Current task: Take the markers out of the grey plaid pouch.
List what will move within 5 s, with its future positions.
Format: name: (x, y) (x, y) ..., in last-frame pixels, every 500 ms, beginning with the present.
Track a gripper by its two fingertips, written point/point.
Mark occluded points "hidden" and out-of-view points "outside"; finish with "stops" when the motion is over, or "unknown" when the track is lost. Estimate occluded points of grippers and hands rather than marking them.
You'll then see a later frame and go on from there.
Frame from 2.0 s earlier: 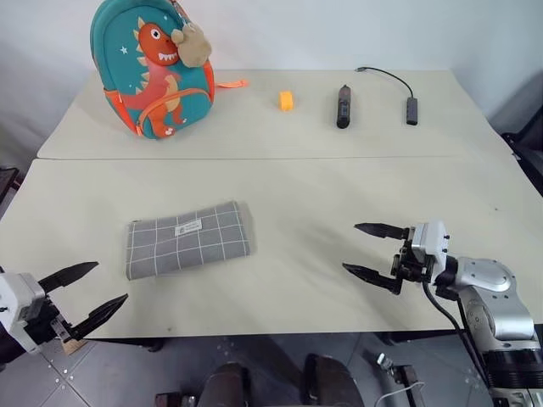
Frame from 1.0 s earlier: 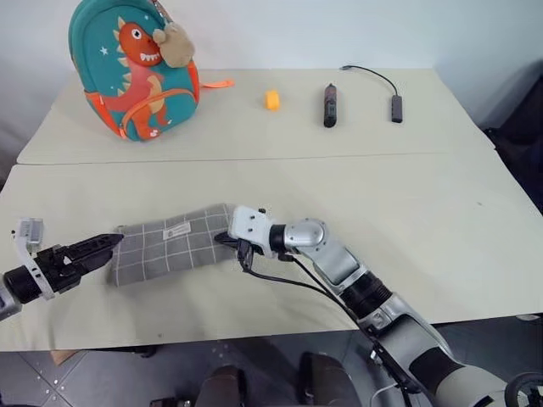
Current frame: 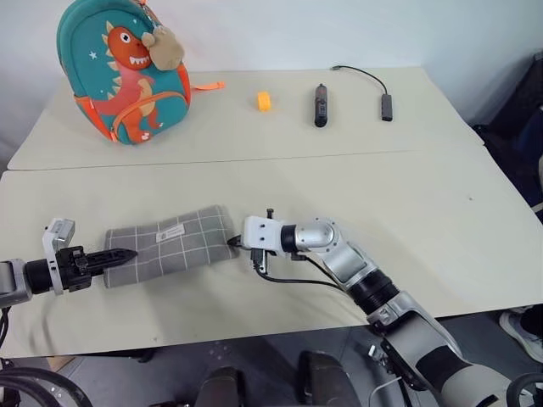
grey plaid pouch: (170, 247) (224, 239) (278, 231) (314, 229) (302, 230) (301, 231) (301, 238) (304, 249) (307, 260) (310, 235) (318, 221)
left gripper: (138, 253)/(135, 256) (187, 247)/(186, 252) (236, 241)/(237, 248) (270, 238)/(271, 247) (273, 242)/(270, 249) (273, 242)/(271, 249) (273, 247)/(270, 253) (272, 259)/(269, 261) (271, 271)/(268, 269) (272, 243)/(268, 240) (274, 230)/(270, 227)
right gripper: (227, 242)/(227, 243) (274, 222)/(274, 228) (321, 202)/(321, 213) (317, 209)/(316, 221) (283, 236)/(279, 246) (257, 238)/(254, 245) (252, 226)/(253, 230) (279, 200)/(281, 204) (306, 175)/(308, 177) (301, 195)/(302, 198) (296, 205)/(297, 210)

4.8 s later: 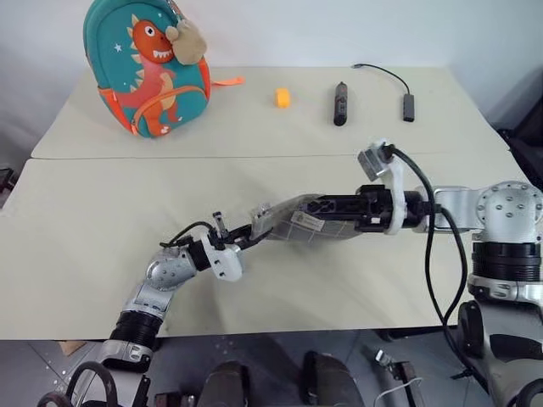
grey plaid pouch: (312, 219) (327, 225) (328, 232) (314, 234) (306, 234) (304, 233) (301, 231) (302, 233) (304, 236) (305, 238) (312, 236)
left gripper: (273, 229)/(267, 223) (275, 231)/(275, 233) (277, 234)/(278, 239) (278, 235)/(277, 242) (279, 235)/(276, 242) (278, 234)/(275, 242) (277, 234)/(273, 241) (273, 239)/(270, 243) (272, 247)/(268, 248) (270, 254)/(266, 252) (269, 243)/(264, 239)
right gripper: (299, 206)/(300, 209) (293, 202)/(292, 211) (285, 217)/(283, 224) (276, 236)/(274, 241) (269, 243)/(268, 248) (264, 249)/(262, 253) (259, 254)/(257, 259) (269, 233)/(268, 237) (283, 209)/(283, 212) (296, 184)/(297, 187) (313, 172)/(310, 177)

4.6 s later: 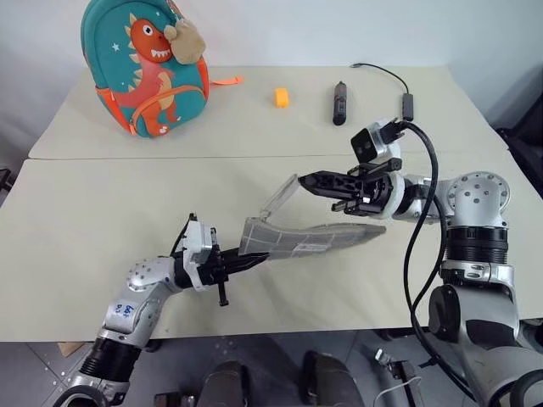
grey plaid pouch: (309, 238) (313, 236) (317, 233) (322, 223) (322, 222) (321, 221) (320, 217) (317, 214) (314, 211) (310, 214) (320, 235)
left gripper: (270, 254)/(266, 251) (268, 241)/(264, 236) (267, 228)/(263, 221) (269, 212)/(264, 202) (273, 217)/(270, 214) (278, 222)/(276, 226) (277, 220)/(276, 227) (274, 217)/(274, 224) (271, 214)/(271, 221) (272, 226)/(270, 227) (279, 242)/(274, 239)
right gripper: (298, 178)/(299, 181) (317, 170)/(313, 176) (336, 163)/(327, 172) (345, 159)/(335, 168) (312, 184)/(307, 191) (278, 209)/(279, 213) (278, 205)/(280, 209) (274, 196)/(275, 200) (270, 188)/(271, 191) (274, 172)/(275, 175) (295, 161)/(296, 165)

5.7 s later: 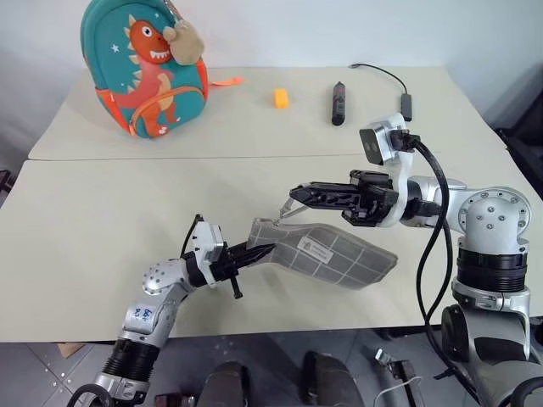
grey plaid pouch: (324, 253) (305, 233) (286, 216) (281, 214) (295, 221) (322, 237) (320, 242) (316, 255) (314, 252) (315, 244) (316, 239)
left gripper: (276, 244)/(271, 242) (263, 228)/(259, 227) (247, 220)/(244, 220) (247, 226)/(243, 225) (260, 235)/(255, 234) (280, 248)/(275, 246) (279, 252)/(274, 250) (277, 263)/(272, 260) (275, 264)/(270, 259) (275, 262)/(270, 254) (274, 260)/(269, 251)
right gripper: (289, 192)/(290, 194) (317, 187)/(318, 190) (359, 178)/(360, 180) (379, 178)/(380, 182) (399, 179)/(398, 185) (429, 180)/(428, 187) (315, 222)/(314, 226) (307, 246)/(309, 250) (302, 247)/(304, 254) (296, 243)/(298, 252) (294, 242)/(296, 251)

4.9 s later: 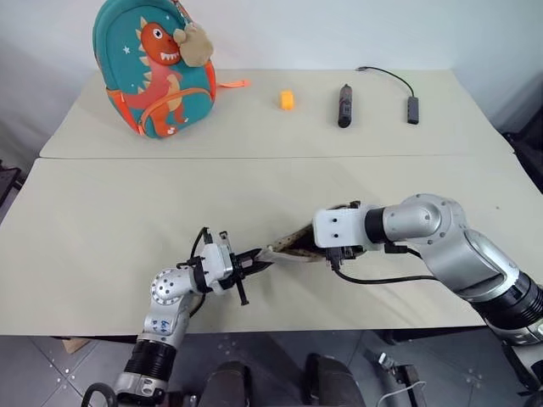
grey plaid pouch: (316, 239) (315, 239) (315, 238) (315, 240) (318, 243) (322, 246) (325, 246) (326, 242) (322, 245) (315, 250) (312, 247)
black marker with red cap: hidden hidden hidden (332, 245) (376, 243) (419, 241) (445, 239) (445, 239) (445, 239) (445, 239) hidden
right gripper: (293, 242)/(294, 251) (302, 242)/(303, 250) (310, 241)/(312, 248) (336, 239)/(336, 251) (381, 230)/(373, 245) (427, 221)/(411, 239) (448, 200)/(434, 219) (371, 211)/(370, 216) (294, 246)/(296, 250) (288, 247)/(295, 258) (290, 244)/(295, 258)

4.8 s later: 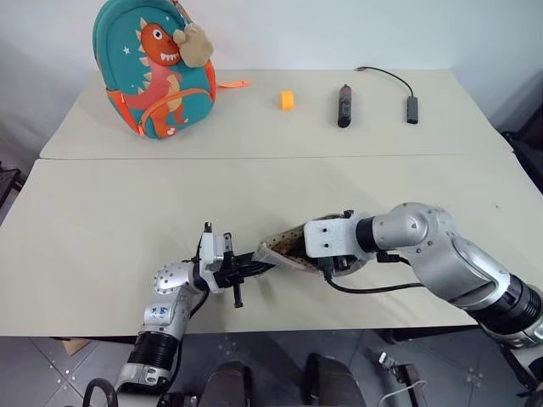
grey plaid pouch: (313, 246) (310, 248) (318, 249) (327, 251) (335, 252) (335, 251) (327, 255) (321, 264) (318, 264) stops
green highlighter: hidden hidden hidden hidden (327, 252) hidden hidden hidden hidden (361, 253) (405, 252)
left gripper: (276, 265)/(271, 257) (273, 267)/(270, 257) (280, 268)/(277, 258) (288, 268)/(284, 258) (294, 267)/(290, 257) (294, 262)/(289, 253) (287, 267)/(283, 257) (280, 281)/(278, 269) (278, 276)/(275, 268) (277, 274)/(273, 268) (275, 270)/(270, 266)
right gripper: (288, 243)/(294, 258) (293, 245)/(297, 258) (302, 245)/(303, 257) (311, 244)/(310, 256) (315, 245)/(315, 255) (311, 246)/(317, 257) (310, 252)/(318, 264) (321, 262)/(328, 271) (336, 253)/(337, 268) (358, 237)/(351, 255) (402, 239)/(393, 252)

